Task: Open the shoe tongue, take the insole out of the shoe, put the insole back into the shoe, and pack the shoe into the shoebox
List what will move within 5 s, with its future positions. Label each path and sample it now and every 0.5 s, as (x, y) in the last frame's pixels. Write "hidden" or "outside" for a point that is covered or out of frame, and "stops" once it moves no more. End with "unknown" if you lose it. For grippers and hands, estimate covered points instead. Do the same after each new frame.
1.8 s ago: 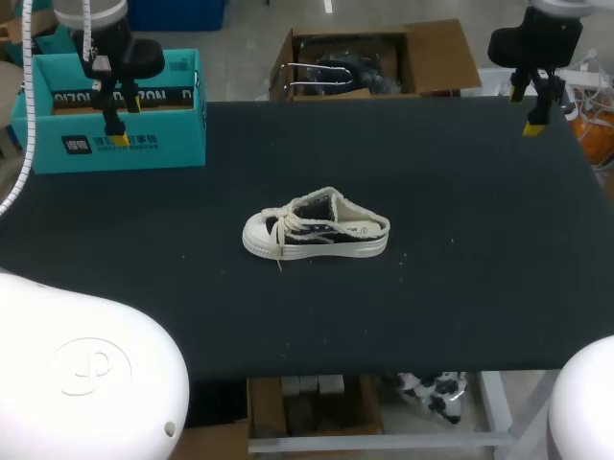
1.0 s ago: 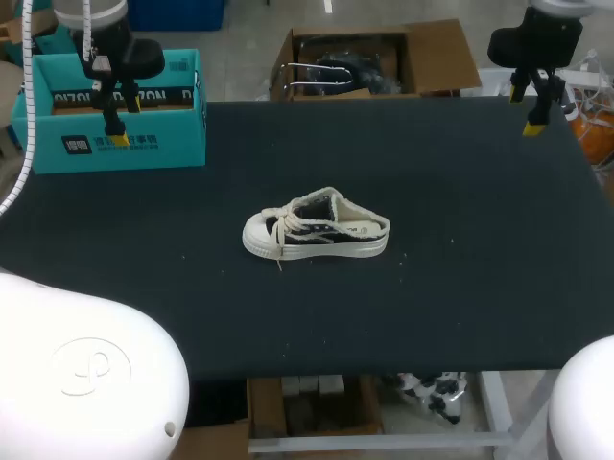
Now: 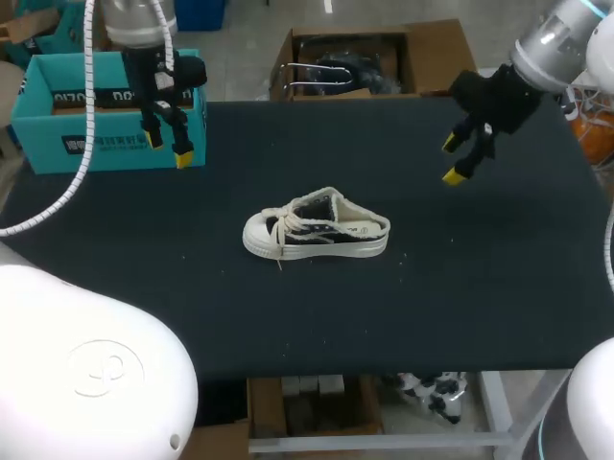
robot's left gripper: (170, 147) (179, 146) (227, 157) (257, 168) (272, 174) (278, 178) (283, 180) (310, 179) (327, 188) (327, 198) (324, 194)
robot's right gripper: (453, 159) (449, 167) (426, 186) (402, 211) (388, 230) (375, 234) (369, 235) stops

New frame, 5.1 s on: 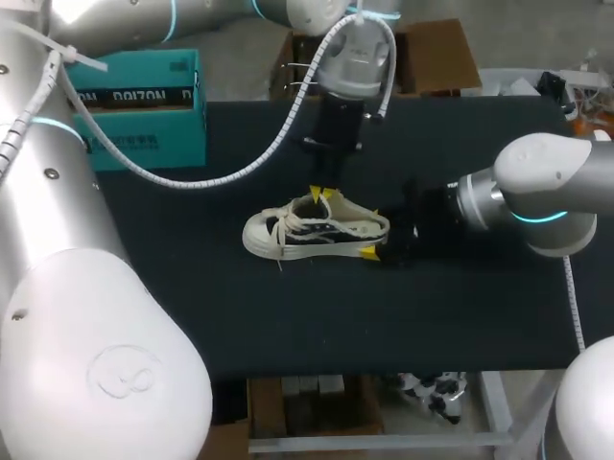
robot's left gripper: (318, 193) (281, 194) (272, 201) (279, 179) (306, 153) (317, 155) (329, 182) (326, 211) (327, 227) (327, 238) (328, 237)

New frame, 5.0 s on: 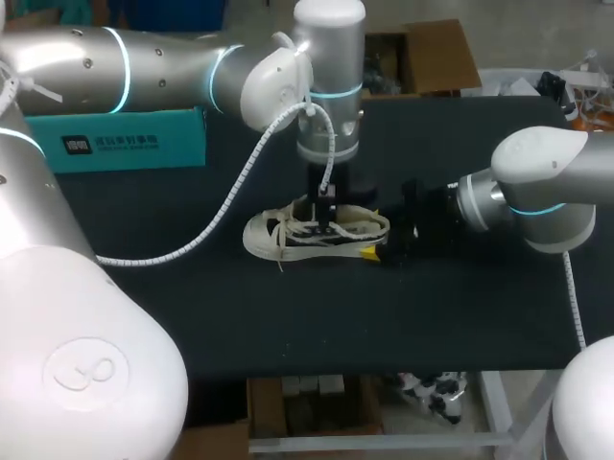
blue and white insole: (320, 233) (320, 231) (322, 229) (323, 228) (330, 222) (336, 222) (337, 225) (337, 225) (339, 219) (341, 215) (355, 202)
robot's left gripper: (328, 237) (327, 230) (330, 227) (331, 216) (338, 207) (346, 206) (358, 212) (369, 218) (373, 209) (372, 203) (374, 187)

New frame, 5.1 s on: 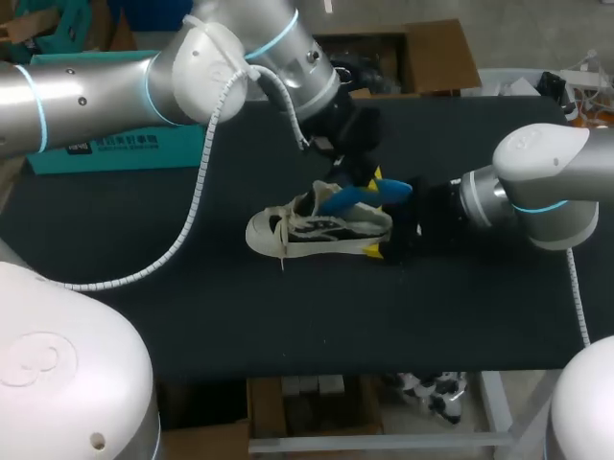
blue and white insole: (358, 199) (381, 167) (393, 141) (354, 127) (289, 119) (231, 126) (195, 136) (178, 146) (176, 146) (183, 135) (206, 111)
robot's left gripper: (375, 182) (395, 150) (406, 121) (353, 103) (285, 87) (222, 95) (175, 110) (162, 120) (160, 121) (167, 108) (192, 82)
robot's right gripper: (373, 232) (400, 234) (426, 214) (423, 189) (404, 171) (376, 161) (347, 174) (330, 186) (324, 198) (324, 198) (343, 202)

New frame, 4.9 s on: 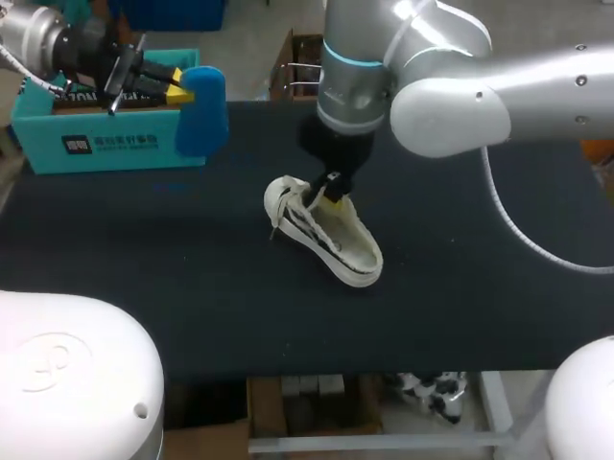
black and white canvas shoe: (321, 230) (325, 234) (327, 239) stops
blue and white insole: (202, 113) (222, 104) (221, 114) (227, 117) (232, 116) (240, 136) (264, 156) (276, 167) (286, 173) (292, 175) (293, 175)
robot's left gripper: (187, 87) (210, 77) (209, 88) (215, 90) (221, 88) (224, 105) (242, 118) (260, 126) (260, 131) (266, 134) (266, 134)
robot's right gripper: (340, 199) (346, 210) (348, 216) (354, 211) (367, 213) (374, 196) (388, 216) (391, 218) (402, 240) (416, 250) (412, 236)

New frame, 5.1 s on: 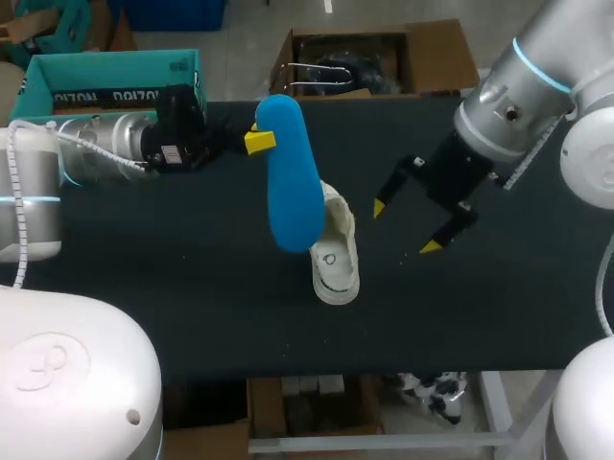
blue and white insole: (293, 175) (293, 175) (293, 175) (293, 175) (295, 176) (317, 184) (336, 192) (341, 198) (346, 203) (343, 194) (353, 196)
robot's left gripper: (266, 134) (266, 134) (266, 134) (266, 134) (266, 134) (292, 152) (314, 165) (320, 169) (322, 170) (298, 151) (270, 141)
robot's right gripper: (407, 230) (393, 218) (379, 220) (374, 211) (372, 220) (367, 223) (360, 227) (359, 230) (360, 231) (363, 223) (367, 224)

